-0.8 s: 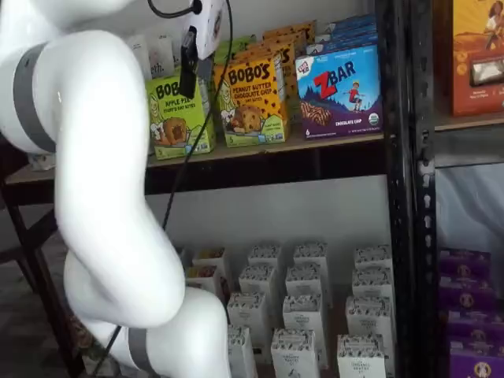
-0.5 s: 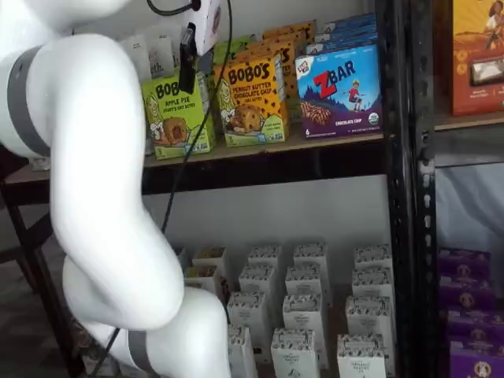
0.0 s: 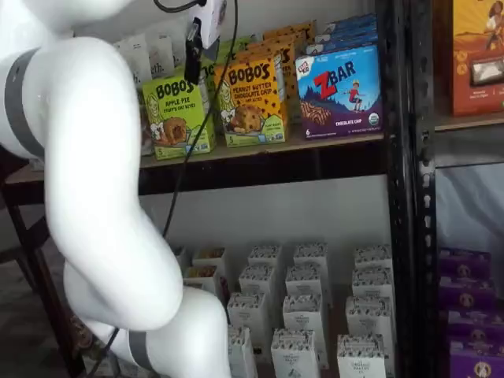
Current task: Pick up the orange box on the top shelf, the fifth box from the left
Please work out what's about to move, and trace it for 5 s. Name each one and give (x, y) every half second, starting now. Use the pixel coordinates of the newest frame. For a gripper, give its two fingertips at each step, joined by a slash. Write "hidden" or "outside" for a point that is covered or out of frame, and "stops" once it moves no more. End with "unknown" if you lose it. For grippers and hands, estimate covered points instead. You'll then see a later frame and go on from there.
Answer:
gripper: (193, 79)/(210, 58) (212, 70)/(228, 45) (231, 76)/(245, 49) (240, 81)/(253, 53) (241, 81)/(253, 56) (243, 82)/(254, 60) (245, 85)/(256, 65) (247, 87)/(258, 68) (248, 90)/(258, 72) (249, 90)/(257, 77) (250, 91)/(257, 78)

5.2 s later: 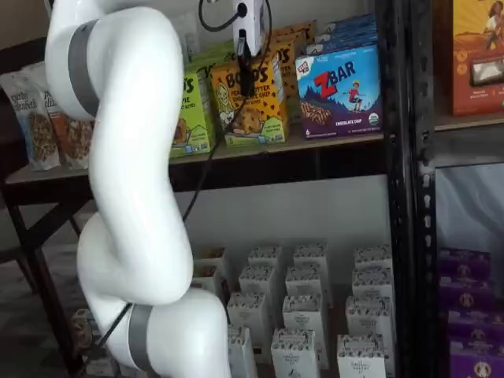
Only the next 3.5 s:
orange Bobo's peanut butter chocolate chip box: (250, 100) (250, 100) (247, 100) (245, 99) (241, 100) (232, 103) (224, 107) (219, 109)
gripper: (250, 91)/(257, 78) (249, 91)/(256, 78) (249, 90)/(254, 81) (249, 90)/(253, 83) (242, 84)/(246, 78) (233, 82)/(238, 76) (222, 88)/(227, 82) unknown

